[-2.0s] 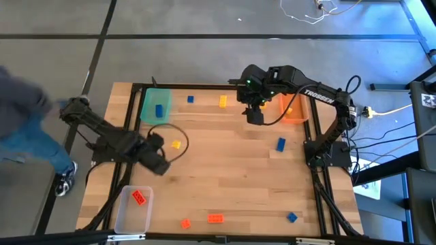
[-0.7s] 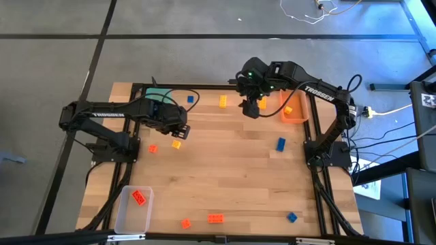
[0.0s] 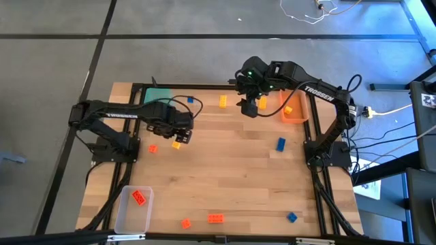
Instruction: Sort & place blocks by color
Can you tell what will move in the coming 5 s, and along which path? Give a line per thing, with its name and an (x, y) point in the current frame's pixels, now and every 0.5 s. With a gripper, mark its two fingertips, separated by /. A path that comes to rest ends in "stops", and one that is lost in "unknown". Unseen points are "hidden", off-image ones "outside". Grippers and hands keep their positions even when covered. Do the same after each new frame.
small yellow block: (176, 144) hidden hidden hidden hidden hidden hidden (196, 118) (197, 115) (200, 113) (203, 112)
robot's left gripper: (168, 135)/(179, 139) (169, 139)/(180, 144) (172, 143)/(182, 148) (173, 143)/(183, 149) (176, 145)/(182, 148) (183, 143)/(187, 147) (196, 131)/(199, 135) (195, 118)/(197, 122) (198, 115)/(198, 119) (202, 113)/(203, 117) (204, 111)/(204, 115)
robot's right gripper: (237, 105)/(238, 95) (236, 104)/(237, 94) (235, 104)/(237, 93) (235, 104)/(237, 93) (235, 104)/(237, 93) (235, 103)/(236, 93) (230, 100)/(232, 89) (225, 95)/(226, 85) (220, 112)/(215, 101) (209, 117)/(202, 106) (206, 121)/(198, 111)

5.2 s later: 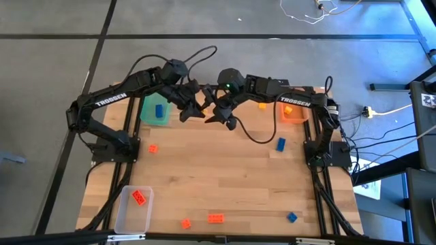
small yellow block: (204, 111) (204, 113) (205, 113) (206, 114) hidden hidden hidden (292, 99) hidden hidden hidden
robot's left gripper: (204, 112)/(205, 115) (205, 114)/(205, 118) (205, 113)/(205, 117) (200, 110)/(201, 118) (193, 100)/(195, 109) (192, 97)/(194, 106) (192, 97)/(194, 106) (193, 96)/(195, 105) (193, 96)/(195, 105) (192, 97)/(195, 105) (187, 101)/(191, 109)
robot's right gripper: (205, 123)/(197, 113) (201, 121)/(196, 114) (201, 119)/(198, 116) (206, 116)/(203, 111) (232, 88)/(233, 83) (267, 73)/(269, 70) (289, 90)/(293, 87) (291, 102)/(294, 100) (288, 102)/(295, 99) (284, 95)/(291, 93) (284, 111)/(292, 110)

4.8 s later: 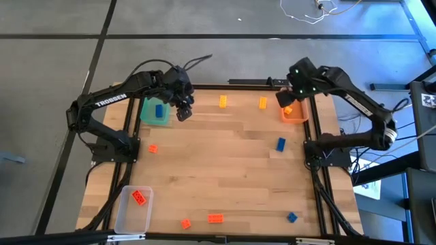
robot's left gripper: (188, 100)/(191, 108) (187, 101)/(191, 109) (187, 101)/(190, 109) (187, 101)/(191, 109) (188, 100)/(191, 108) (189, 105)/(192, 113) (191, 108)/(192, 117) stops
robot's right gripper: (281, 101)/(288, 98) (287, 121)/(295, 122) (286, 137)/(294, 139) (278, 146)/(286, 148) (279, 142)/(287, 143) (273, 139)/(280, 140) (273, 142)/(281, 144) (278, 146)/(285, 147) (271, 144)/(278, 146) (270, 143)/(277, 145) (270, 144)/(281, 146)

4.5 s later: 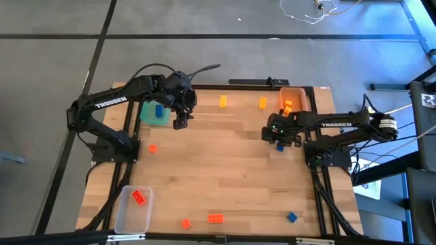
long blue block: (281, 144) (281, 144) (281, 144) (281, 144) (281, 144) (278, 145) (277, 146) (272, 143) (258, 136) (241, 127) (241, 127)
robot's left gripper: (194, 109)/(194, 118) (194, 109)/(194, 118) (194, 109)/(194, 118) (194, 109)/(194, 118) (194, 109)/(194, 118) (194, 109)/(194, 118) (194, 109)/(194, 118) (194, 109)/(194, 118) (194, 108)/(194, 118) (207, 102)/(208, 111) (214, 97)/(214, 107)
robot's right gripper: (270, 143)/(277, 145) (270, 144)/(281, 146) (275, 140)/(287, 143) (273, 142)/(285, 145) (273, 143)/(285, 146) (274, 145)/(280, 146) (273, 145)/(279, 146) (272, 146)/(277, 145) (251, 133)/(255, 129) (239, 130)/(240, 125) (239, 132)/(239, 126)

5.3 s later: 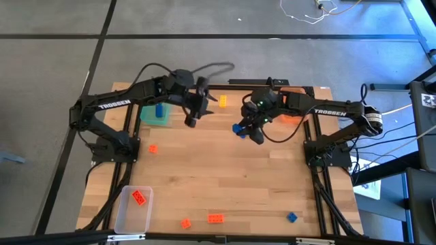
long blue block: (239, 131) (236, 129) (236, 129) (236, 132) (236, 133) (236, 132) (236, 135) (236, 135) (234, 135) (230, 130) hidden
robot's left gripper: (217, 101)/(214, 112) (233, 119)/(227, 126) (238, 124)/(232, 129) (241, 129)/(235, 135) (238, 129)/(234, 132) (238, 125)/(234, 129) (239, 127)/(234, 132) (238, 132)/(234, 136) (237, 133)/(235, 135) (233, 130)/(230, 133) (215, 112)/(213, 116)
robot's right gripper: (237, 134)/(237, 129) (234, 132)/(233, 127) (235, 133)/(233, 128) (234, 137)/(232, 132) (233, 138)/(232, 133) (234, 137)/(232, 132) (234, 139)/(233, 134) (234, 139)/(233, 134) (234, 138)/(232, 133) (236, 138)/(235, 129) (249, 115)/(252, 106)

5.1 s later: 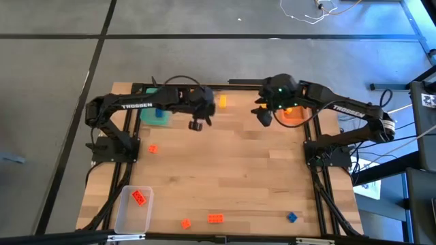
robot's left gripper: (209, 107)/(208, 111) (168, 99)/(171, 102) (157, 102)/(160, 103) (157, 105)/(163, 108) (158, 97)/(164, 100) (175, 92)/(180, 97) (181, 138)/(184, 144) (173, 194)/(176, 201) (178, 215)/(182, 221) (191, 217)/(195, 223) (190, 218)/(194, 223)
robot's right gripper: (251, 112)/(255, 103) (256, 104)/(262, 96) (256, 104)/(262, 95) (256, 104)/(262, 95) (255, 104)/(262, 95) (257, 107)/(262, 97) (254, 121)/(254, 110) stops

